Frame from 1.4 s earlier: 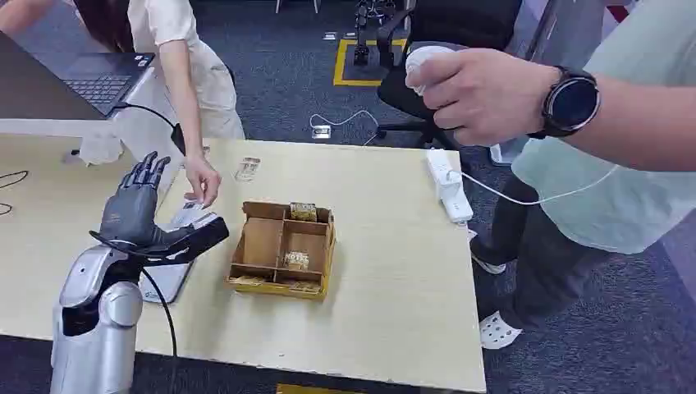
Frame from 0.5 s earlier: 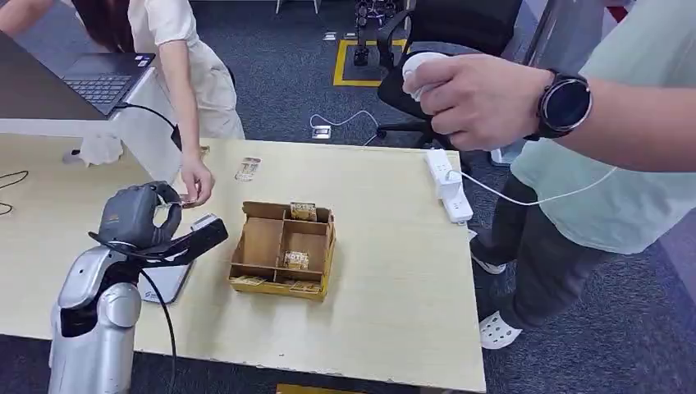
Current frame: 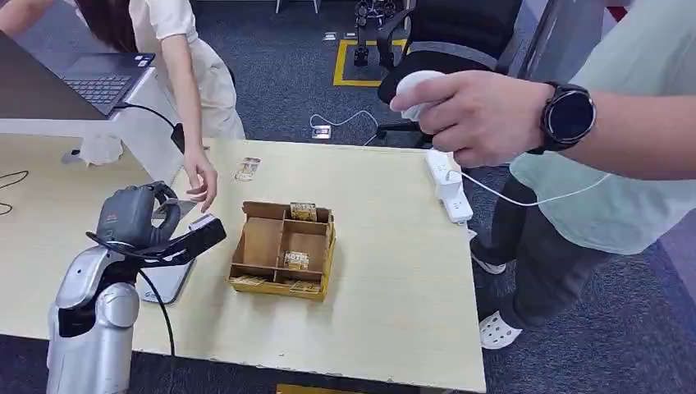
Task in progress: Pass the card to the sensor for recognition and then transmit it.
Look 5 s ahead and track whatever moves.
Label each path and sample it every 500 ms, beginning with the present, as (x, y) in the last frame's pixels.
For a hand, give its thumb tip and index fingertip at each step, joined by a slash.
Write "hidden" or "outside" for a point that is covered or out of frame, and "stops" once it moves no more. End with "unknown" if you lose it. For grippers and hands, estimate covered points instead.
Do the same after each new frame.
white card: (177, 206) (160, 214) (143, 222) (132, 243) (141, 282) (158, 268) (161, 267) (165, 266) (167, 266) hidden (174, 258)
white handheld controller: (425, 98) (440, 153) (455, 208) (468, 254) (452, 237) (425, 200) (424, 215) (423, 230) (423, 242) (430, 241) (405, 177)
robot hand: (175, 208)/(174, 200) (160, 216)/(158, 208) (144, 225)/(141, 215) (136, 245)/(132, 233) (145, 283)/(139, 271) (161, 270)/(157, 259) (166, 271)/(162, 259) (172, 271)/(167, 260) (176, 274)/(170, 262) (174, 283)/(168, 272) (181, 279)/(177, 268)
human hand (woman in white) on the left: (194, 187)/(202, 211) (194, 158)/(199, 176) (194, 129)/(196, 140) (193, 112)/(196, 120) (186, 113)/(188, 121) (183, 112)/(185, 120) (183, 111)/(185, 119) (183, 110)/(186, 118) (183, 109)/(186, 118) (183, 110)/(186, 118) (192, 86)/(193, 93)
human hand (man's, with watch) on the right: (414, 83)/(390, 106) (432, 137)/(409, 162) (450, 192)/(428, 218) (468, 233)/(445, 264) (452, 220)/(430, 246) (425, 187)/(402, 207) (424, 202)/(402, 222) (423, 216)/(402, 237) (423, 227)/(404, 249) (430, 226)/(411, 248) (405, 162)/(381, 179)

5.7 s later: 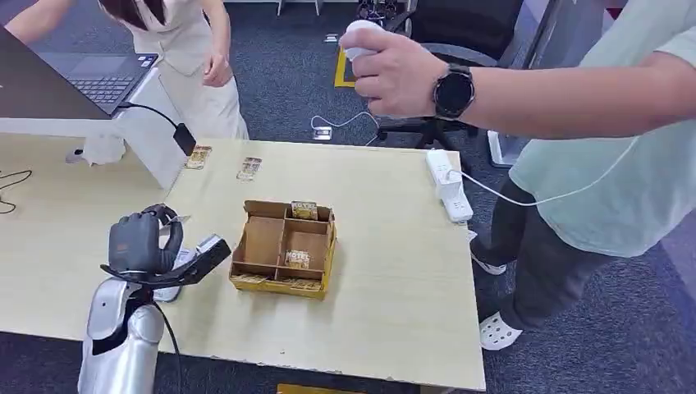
white card: (173, 223) (170, 195) (166, 161) (174, 159) (166, 74) (130, 67) stops
white handheld controller: (367, 45) (359, 5) (362, 8) (381, 5) hidden (626, 25) (594, 44) (520, 67) (485, 90) (484, 92) (482, 97)
robot hand: (176, 223)/(173, 216) (173, 196)/(170, 187) (170, 164)/(165, 156) (176, 167)/(165, 140) (184, 202)/(161, 127) (202, 251)/(213, 175) (265, 316)/(305, 257) (289, 312)/(327, 255) (282, 289)/(306, 229) (269, 280)/(286, 223) (265, 284)/(283, 225)
human hand (woman in white) on the left: (207, 74)/(203, 84) (178, 136)/(202, 159) (179, 156)/(177, 170) (188, 149)/(183, 161) (174, 67)/(174, 75) (151, 57)/(151, 64) (184, 64)/(185, 73) (192, 100)/(196, 109) (188, 109)/(191, 117) stops
human hand (man's, with watch) on the right: (363, 29)/(339, 42) (359, 0)/(343, 11) (365, 0)/(347, 15) (383, 0)/(364, 17) (514, 0)/(499, 9) (606, 3)/(591, 13) (575, 14)/(557, 30) (512, 40)/(491, 59) (481, 65)/(458, 85) (480, 67)/(459, 88) (477, 72)/(456, 94)

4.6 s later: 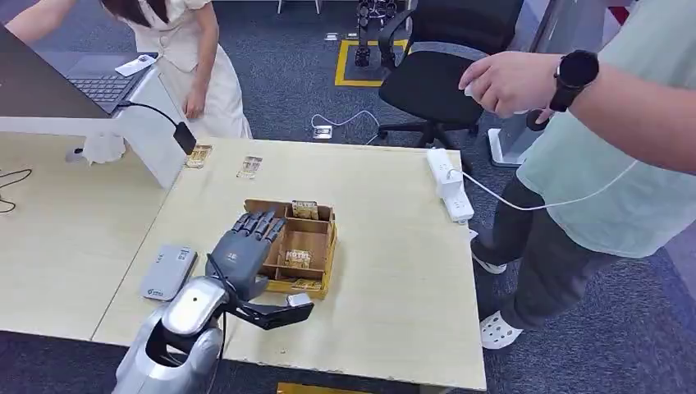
yellow hotel card: (249, 280) (249, 280) (249, 280) (249, 280) (249, 280) hidden hidden (207, 207) (202, 182) (198, 157) (195, 137)
white handheld controller: (485, 91) (481, 99) (479, 103) (480, 103) (482, 103) (484, 100) (527, 13) hidden hidden hidden hidden
robot hand: (266, 280)/(283, 223) (265, 284)/(283, 226) (262, 287)/(281, 232) (258, 285)/(272, 243) (253, 284)/(264, 255) (254, 280)/(261, 269) (256, 278)/(262, 269) (206, 206)/(208, 196) (199, 181)/(200, 171) (192, 156)/(193, 145) (187, 136)/(187, 125)
human hand (woman in white) on the left: (186, 110)/(189, 118) (186, 110)/(189, 118) (186, 110)/(189, 118) (186, 110)/(189, 118) (186, 110)/(189, 118) (186, 110)/(189, 118) (208, 86)/(208, 93) (219, 70)/(216, 79) (210, 92)/(209, 103) (201, 114)/(202, 126) (194, 132)/(197, 145)
human hand (man's, with watch) on the right: (481, 66)/(460, 87) (476, 74)/(455, 95) (474, 79)/(453, 100) (475, 79)/(456, 101) (476, 79)/(459, 102) (478, 73)/(460, 96) (502, 0)/(486, 3) outside outside outside outside

